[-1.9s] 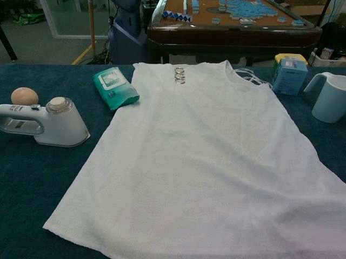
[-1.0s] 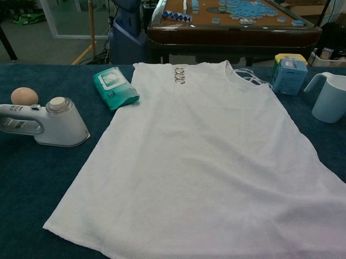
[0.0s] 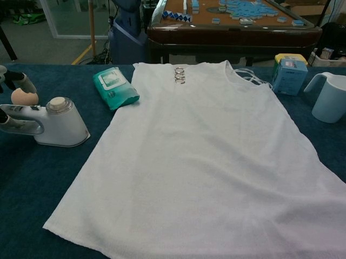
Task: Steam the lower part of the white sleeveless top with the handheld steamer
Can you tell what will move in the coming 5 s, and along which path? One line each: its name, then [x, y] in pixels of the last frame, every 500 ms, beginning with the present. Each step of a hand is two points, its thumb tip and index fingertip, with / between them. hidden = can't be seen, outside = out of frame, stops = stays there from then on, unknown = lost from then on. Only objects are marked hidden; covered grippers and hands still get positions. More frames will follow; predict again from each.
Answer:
white handheld steamer: [48, 122] [48, 122] [48, 122] [48, 122] [51, 121] [50, 119] [49, 112] [59, 106] [88, 116] [120, 132] [138, 139]
left robot hand: [23, 125]/[35, 91] [30, 125]/[39, 99] [36, 128]/[43, 106] [38, 128]/[43, 109] [41, 126]/[45, 108] [40, 122]/[42, 104] [38, 116]/[40, 98] [45, 112]/[47, 92] [73, 116]/[78, 95] [105, 129]/[111, 107] [123, 134]/[128, 112]
right robot hand: outside outside outside outside outside outside outside [345, 132]/[324, 94] [343, 158]/[288, 143] [335, 181]/[277, 173] [328, 188]/[273, 182]

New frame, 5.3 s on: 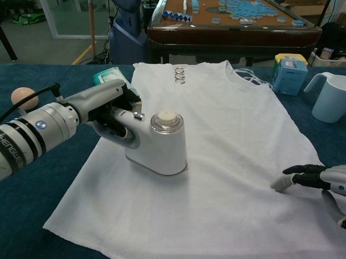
white handheld steamer: [146, 141] [168, 159] [162, 155] [138, 140] [106, 127] [107, 123] [143, 145] [133, 150] [108, 149] [81, 144] [95, 147]
left robot hand: [132, 136]/[137, 114] [153, 152]/[158, 131] [149, 149]/[154, 128] [127, 137]/[130, 116] [96, 128]/[98, 109] [94, 121]/[98, 100] [129, 140]/[134, 117] [119, 145]/[125, 123] [95, 146]/[100, 124] [67, 143]/[72, 122] [81, 146]/[87, 122]
right robot hand: [324, 191]/[271, 186] [322, 191]/[270, 186] [323, 189]/[270, 184] [322, 189]/[269, 184] [321, 188]/[268, 183] [321, 188]/[268, 183] [323, 188]/[270, 183] [319, 189]/[266, 184] [314, 189]/[261, 185] stops

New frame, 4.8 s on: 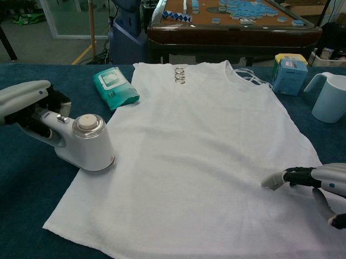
white handheld steamer: [72, 139] [130, 159] [151, 161] [141, 144] [138, 146] [143, 167] [134, 180] [96, 144] [49, 117] [35, 120] [35, 127]
left robot hand: [59, 138]/[64, 115] [115, 157]/[122, 132] [136, 156]/[142, 133] [128, 138]/[132, 119] [126, 142]/[130, 122] [129, 163]/[135, 142] [118, 174]/[126, 151] [83, 141]/[89, 118] [37, 119]/[38, 98] [23, 122]/[26, 101] [23, 130]/[31, 108]
right robot hand: [315, 189]/[262, 185] [318, 188]/[265, 183] [317, 187]/[264, 183] [315, 188]/[263, 183] [314, 188]/[262, 183] [316, 189]/[263, 184] [316, 191]/[264, 180] [315, 187]/[272, 141] [338, 132]/[304, 59] [345, 106]/[326, 33] [345, 108]/[327, 35]

